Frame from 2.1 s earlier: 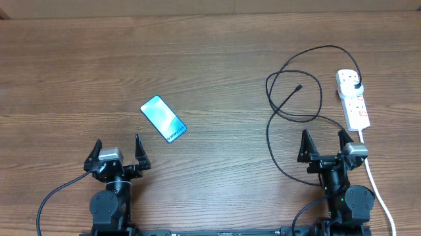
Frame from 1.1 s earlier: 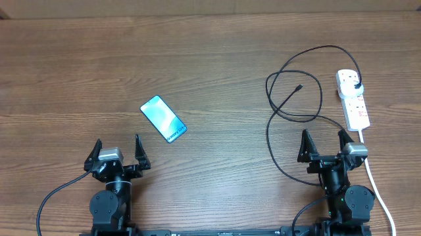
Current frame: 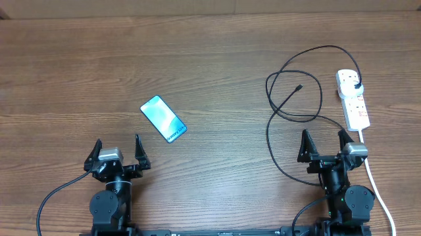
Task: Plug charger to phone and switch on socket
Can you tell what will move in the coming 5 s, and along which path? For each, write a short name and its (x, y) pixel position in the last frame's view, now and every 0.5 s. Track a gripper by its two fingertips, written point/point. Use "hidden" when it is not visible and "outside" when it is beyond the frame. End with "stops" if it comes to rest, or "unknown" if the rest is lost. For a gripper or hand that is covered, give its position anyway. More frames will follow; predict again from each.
robot's left gripper: (101, 141)/(137, 136) (101, 141)/(137, 136) (101, 141)/(137, 136) (101, 141)/(137, 136) (101, 141)/(137, 136) (102, 141)/(138, 136) (108, 139)/(143, 136) (103, 139)/(139, 136) (102, 121)/(138, 117) (113, 109)/(149, 101) (129, 132)/(161, 119)

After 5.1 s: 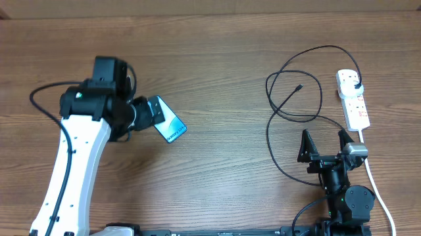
blue-screen Galaxy phone: (164, 119) (164, 119) (164, 119) (164, 119) (164, 119) (164, 119) (165, 119) (167, 113) (178, 120) (186, 117) (195, 113)
robot's left gripper: (128, 129)/(161, 116) (137, 123)/(163, 102) (147, 123)/(171, 104) (151, 125)/(174, 107) (154, 128)/(175, 112) (156, 127)/(175, 115) (156, 123)/(176, 113) (158, 117)/(179, 108) (171, 126)/(191, 115) (182, 127)/(200, 114) (188, 121)/(202, 103)

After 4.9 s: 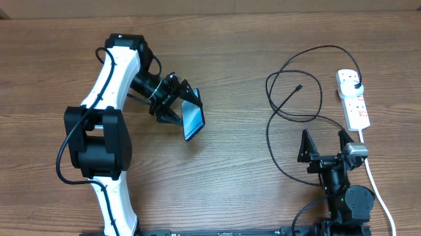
blue-screen Galaxy phone: (193, 115) (200, 108) (202, 104) (203, 103) (203, 102) (203, 102) (203, 102) (203, 102) (203, 102) (203, 101) (204, 98)
robot's left gripper: (186, 122)/(201, 105) (195, 115)/(206, 95) (197, 112)/(208, 92) (198, 111)/(208, 91) (198, 111)/(208, 91) (198, 111)/(208, 91) (198, 111)/(208, 91) (198, 110)/(208, 90) stops
robot's right gripper: (307, 130)/(340, 131) (307, 130)/(340, 131) (307, 130)/(340, 131) (292, 136)/(313, 133) (280, 147)/(291, 141) (286, 139)/(299, 143) (289, 119)/(304, 133) (275, 107)/(292, 118) (220, 119)/(247, 119) (199, 114)/(228, 116) (192, 108)/(220, 111)

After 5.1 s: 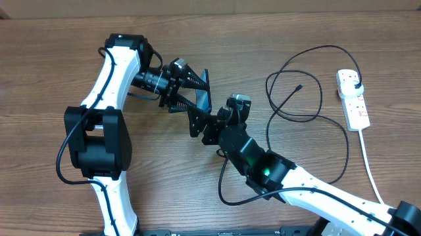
blue-screen Galaxy phone: (204, 98) (205, 94) (209, 96) (210, 97) (212, 98) (214, 100) (216, 102) (260, 101) (277, 105) (273, 105) (262, 100)
robot's left gripper: (199, 106)/(208, 88) (200, 102)/(211, 85) (204, 104)/(215, 87) (205, 105)/(216, 88) (207, 106)/(218, 89) (206, 106)/(218, 90) (202, 108)/(217, 83) (187, 99)/(193, 72) (165, 106)/(185, 98) (121, 138)/(160, 146) (131, 144)/(157, 123)
robot's right gripper: (193, 108)/(221, 111) (188, 102)/(218, 105) (197, 99)/(217, 102) (201, 102)/(214, 103) (205, 104)/(214, 105) (210, 105)/(214, 105) (217, 110)/(217, 110) (272, 109)/(272, 109) (279, 114)/(279, 114) (272, 110)/(272, 110) (263, 108)/(263, 108)

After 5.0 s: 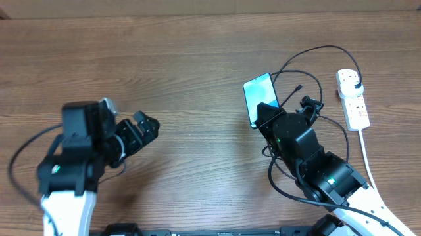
blue-screen Galaxy phone: (262, 100) (274, 95) (254, 101) (240, 94) (216, 107) (211, 106) (211, 107) (211, 105) (210, 108) (209, 111) (208, 114)
robot's left gripper: (131, 144)/(157, 123) (169, 128)/(182, 104) (192, 127)/(197, 101) (196, 124)/(201, 95) (196, 108)/(198, 79) (210, 115)/(215, 87) (210, 108)/(212, 95) (211, 104)/(211, 98) (211, 102)/(211, 99) (210, 105)/(210, 104) (208, 112)/(208, 112)
robot's right gripper: (263, 108)/(263, 108) (277, 100)/(277, 100) (256, 105)/(256, 105) (245, 96)/(245, 97) (218, 111)/(218, 111) (215, 111)/(215, 111) (213, 111)/(213, 111) (213, 109)/(213, 110) (212, 107)/(212, 108) (222, 117)/(226, 133) (252, 126)/(272, 152)

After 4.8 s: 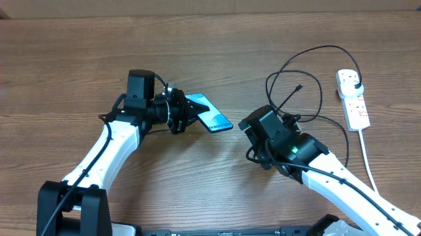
blue-screen Galaxy phone: (208, 113) (209, 115) (210, 117) (211, 119) (211, 119) (211, 119) (206, 116) (179, 107) (162, 102) stops
black charger cable: (307, 109) (307, 109) (307, 109) (307, 109) (307, 109) (307, 109) (306, 109) (302, 111) (296, 125) stops
robot's left gripper: (207, 110)/(207, 109) (212, 115)/(212, 115) (212, 115)/(212, 115) (212, 115)/(212, 114) (212, 115)/(212, 114) (212, 115)/(212, 115) (212, 115)/(212, 115) (175, 100)/(175, 100) (163, 97)/(163, 97) stops
robot's right gripper: (246, 123)/(262, 150) (257, 123)/(281, 145) (289, 89)/(312, 109) (284, 88)/(299, 101) (282, 93)/(295, 104) (287, 96)/(289, 98) (290, 95)/(290, 95) (256, 90)/(256, 90) (226, 151)/(227, 151) (221, 150)/(244, 143) (227, 152)/(242, 149)

